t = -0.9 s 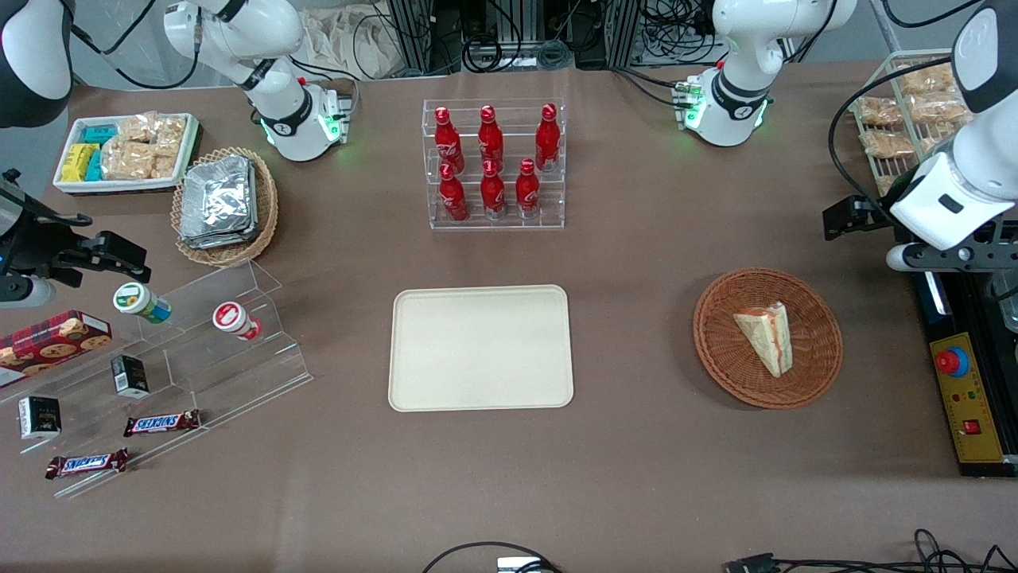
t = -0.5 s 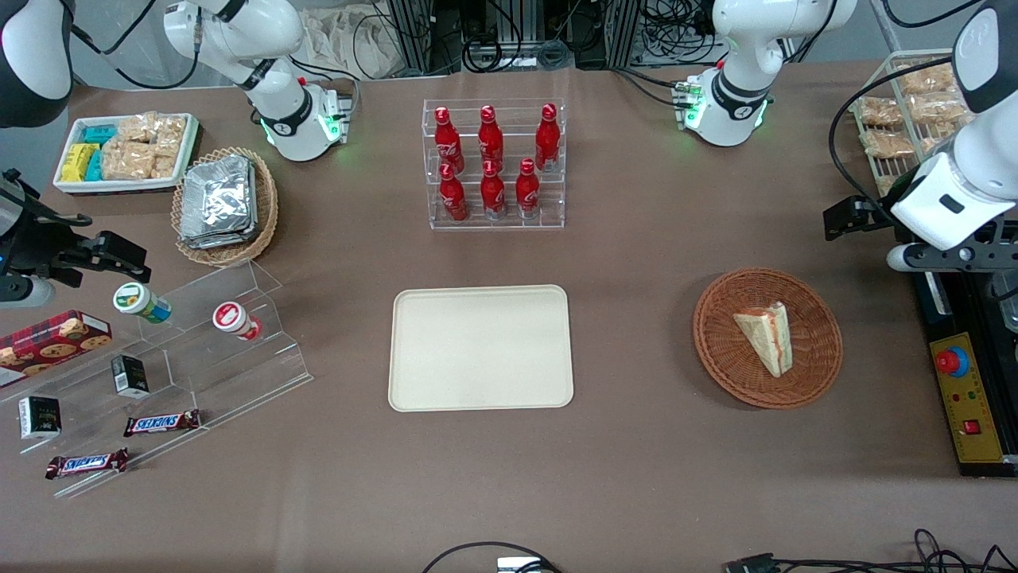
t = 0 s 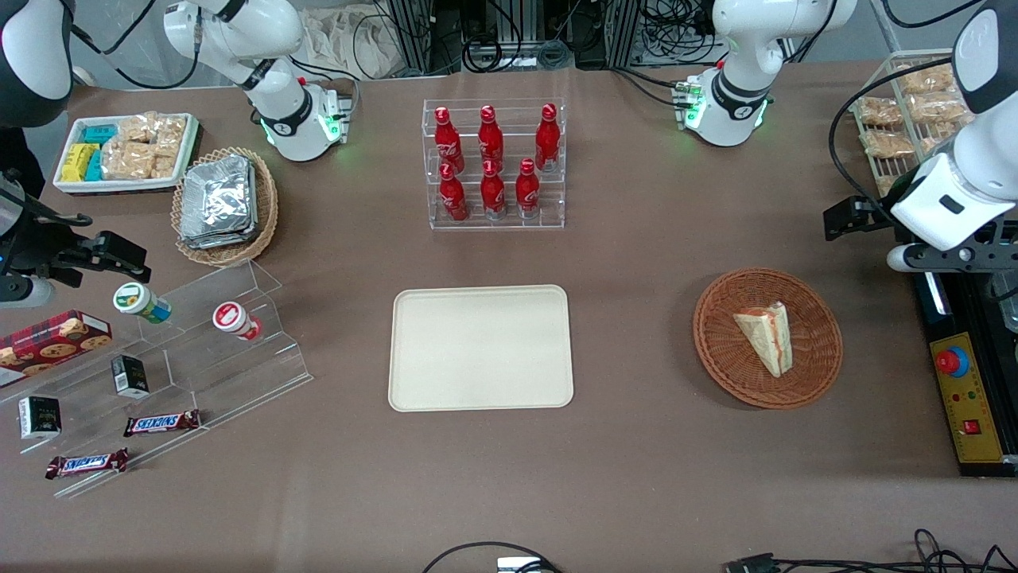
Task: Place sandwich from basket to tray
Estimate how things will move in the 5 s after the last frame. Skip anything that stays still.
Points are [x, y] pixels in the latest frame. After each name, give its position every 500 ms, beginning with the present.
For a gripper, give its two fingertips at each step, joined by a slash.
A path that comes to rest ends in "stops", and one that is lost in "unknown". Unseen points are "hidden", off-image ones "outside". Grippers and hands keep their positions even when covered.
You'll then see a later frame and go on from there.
triangular wrapped sandwich: [767, 336] [767, 336] [767, 336] [767, 336] [766, 336] [765, 339] [745, 339] [661, 341] [600, 342] [556, 342] [550, 344]
gripper: [830, 235]/[894, 235] [826, 253]/[885, 245] [780, 309]/[825, 288] [753, 342]/[792, 321] [740, 340]/[776, 321] [751, 337]/[767, 328] [738, 331]/[750, 329] [652, 330]/[662, 329] [587, 328]/[597, 328] [542, 325]/[551, 326] [542, 327]/[550, 327]

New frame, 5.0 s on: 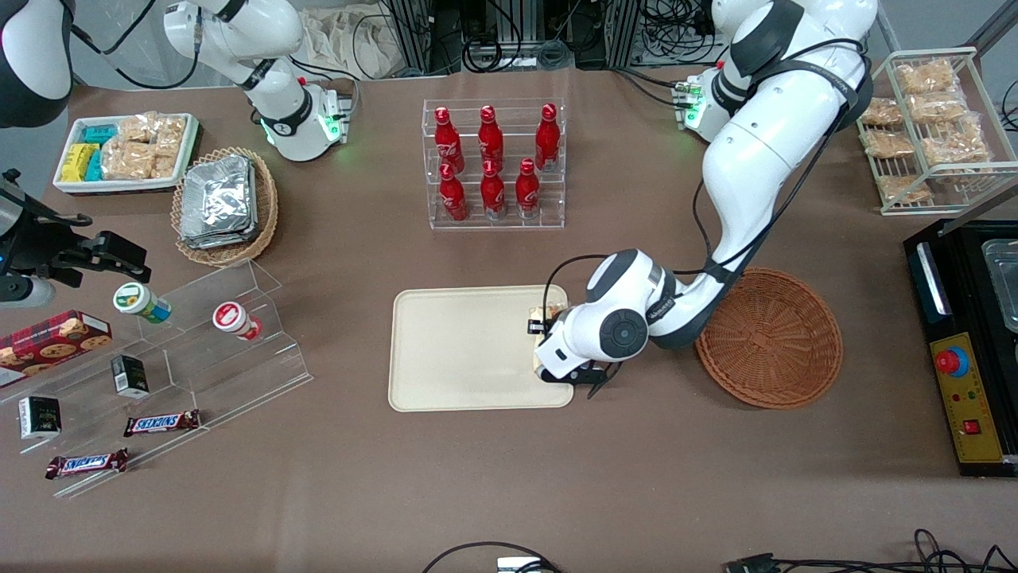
gripper: [542, 327]/[550, 327] [535, 334]/[566, 336] [569, 347]/[615, 347] [735, 311]/[794, 315] [814, 244]/[884, 242] [814, 239]/[879, 236] [810, 230]/[873, 225] [824, 238]/[890, 236] [818, 249]/[885, 249] [817, 256]/[883, 256] [820, 262]/[885, 262]

